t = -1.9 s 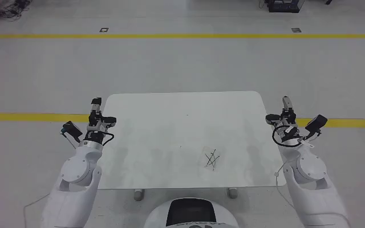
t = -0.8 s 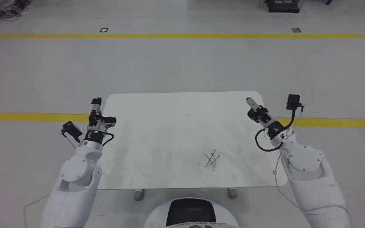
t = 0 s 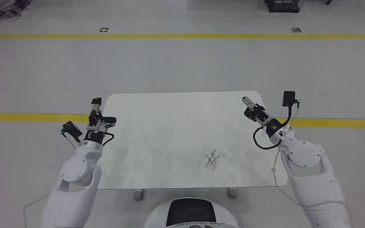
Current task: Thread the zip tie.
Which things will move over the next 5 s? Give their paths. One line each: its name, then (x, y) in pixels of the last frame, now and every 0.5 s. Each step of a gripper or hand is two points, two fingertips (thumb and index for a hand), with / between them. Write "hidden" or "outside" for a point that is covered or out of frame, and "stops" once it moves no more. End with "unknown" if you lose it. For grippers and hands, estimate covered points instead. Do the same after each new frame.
robot's right gripper: (244, 98)/(248, 109) (230, 108)/(241, 113) (219, 133)/(234, 132) (213, 149)/(234, 139) (209, 159)/(229, 145) (204, 158)/(231, 150) (204, 158)/(231, 152) (205, 152)/(232, 143) (200, 154)/(229, 149) (195, 158)/(224, 154) (194, 159)/(222, 155)

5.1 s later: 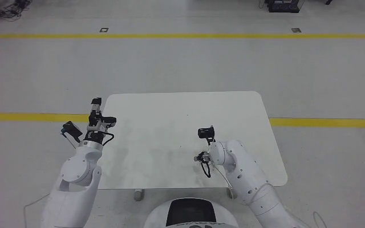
black zip tie: (211, 157) (211, 157) (211, 157) hidden hidden hidden hidden hidden hidden (207, 153) (210, 148)
robot's right gripper: (193, 159)/(221, 156) (201, 157)/(216, 156) (202, 157)/(216, 157) (200, 158)/(213, 158) (200, 158)/(213, 157) (203, 159)/(211, 158) (207, 158)/(207, 157) (202, 159)/(214, 157) (208, 158)/(208, 158) (207, 156)/(207, 156) (209, 152)/(209, 152)

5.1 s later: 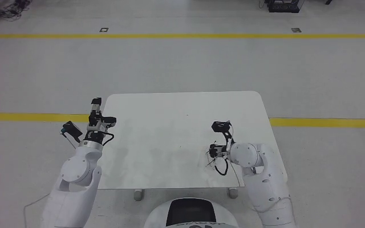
black zip tie: (212, 147) (214, 148) (218, 146) (218, 145) (219, 141) (223, 139) (221, 140) (220, 141) (219, 143) (218, 150) (217, 150)
robot's left gripper: (111, 119)/(98, 99) (111, 119)/(98, 99) (111, 119)/(98, 99) (111, 119)/(98, 99) (111, 119)/(98, 99) (159, 117)/(150, 94) (179, 125)/(177, 103) (190, 133)/(197, 114) (191, 140)/(204, 126) (191, 153)/(204, 141) (195, 158)/(209, 146)
robot's right gripper: (209, 151)/(209, 151) (211, 152)/(211, 152) (212, 148)/(213, 148) (210, 149)/(210, 149) (211, 144)/(211, 144) (215, 142)/(215, 142) (213, 142)/(213, 142) (211, 142)/(211, 143) (211, 146)/(211, 146) (210, 154)/(210, 154) (209, 155)/(209, 155)

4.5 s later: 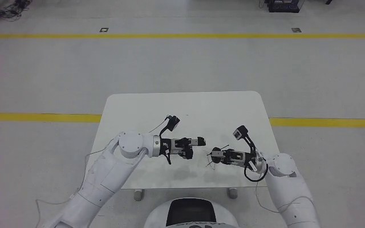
black zip tie: (218, 150) (217, 150) (216, 151) (215, 151) (215, 151) (215, 152) (214, 153) (211, 155) (207, 162) (205, 168) (204, 171)
robot's left gripper: (191, 153)/(204, 141) (195, 158)/(209, 146) (198, 157)/(210, 147) (204, 156)/(209, 152) (205, 156)/(208, 154) (206, 156)/(207, 156) (207, 157)/(207, 157) (202, 159)/(202, 159) (199, 163)/(199, 163) (196, 170)/(196, 170) (194, 173)/(194, 173)
robot's right gripper: (210, 154)/(210, 154) (209, 155)/(209, 155) (206, 155)/(206, 155) (208, 154)/(208, 154) (208, 153)/(208, 153) (207, 155)/(207, 155) (208, 156)/(208, 157) (229, 151)/(219, 162) (232, 150)/(220, 163) (226, 152)/(215, 168) (224, 154)/(213, 170)

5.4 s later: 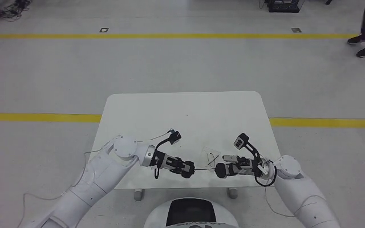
black zip tie: (205, 169) (205, 170) (205, 172) (206, 171) (209, 167) (210, 166) (211, 164) (211, 163) (210, 161) stops
hand on the left: outside outside outside outside outside outside outside (74, 19)/(70, 21) (27, 39)/(29, 42) outside outside
hand on the right: outside outside (345, 1)/(348, 5) (302, 3)/(303, 9) (249, 2)/(250, 8) (199, 13)/(200, 18) (150, 27)/(152, 32) (105, 44)/(108, 49) (79, 67)/(85, 72) outside outside
robot's left gripper: (194, 171)/(194, 171) (194, 172)/(194, 172) (194, 174)/(194, 174) (192, 174)/(196, 173) (184, 173)/(195, 167) (197, 173)/(207, 167) (199, 167)/(211, 158) (200, 165)/(212, 156) (201, 165)/(211, 156) (206, 163)/(211, 159) (207, 162)/(210, 159)
robot's right gripper: (225, 157)/(216, 172) (216, 168)/(215, 170) (215, 172)/(215, 172) (217, 171)/(217, 171) (222, 167)/(222, 168) (223, 167)/(223, 167) (219, 167)/(219, 167) (217, 165)/(217, 165) (215, 163)/(215, 163) (213, 162)/(213, 162) (214, 159)/(214, 159)

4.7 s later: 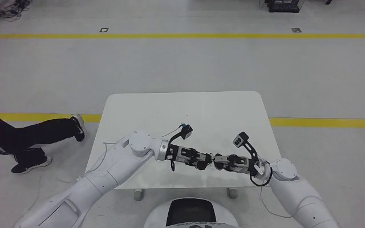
black zip tie: (208, 160) (208, 159) (207, 159) (207, 161) (206, 162) (204, 163) (202, 164) (201, 164) (201, 161) (199, 156) (192, 149)
robot's left gripper: (207, 163)/(211, 160) (208, 161)/(211, 159) (209, 160)/(210, 159) (209, 161)/(210, 161) (208, 162)/(208, 162) (209, 165)/(209, 165) (202, 166)/(203, 166) (203, 166)/(203, 166) (201, 160)/(201, 160) (201, 158)/(201, 158) (193, 149)/(193, 149)
robot's right gripper: (213, 160)/(213, 160) (212, 160)/(211, 160) (210, 161)/(210, 161) (209, 162)/(209, 162) (220, 152)/(215, 160) (229, 148)/(217, 163) (229, 148)/(217, 163) (229, 148)/(217, 163) (229, 148)/(217, 163) (229, 148)/(217, 163) (221, 147)/(216, 160)

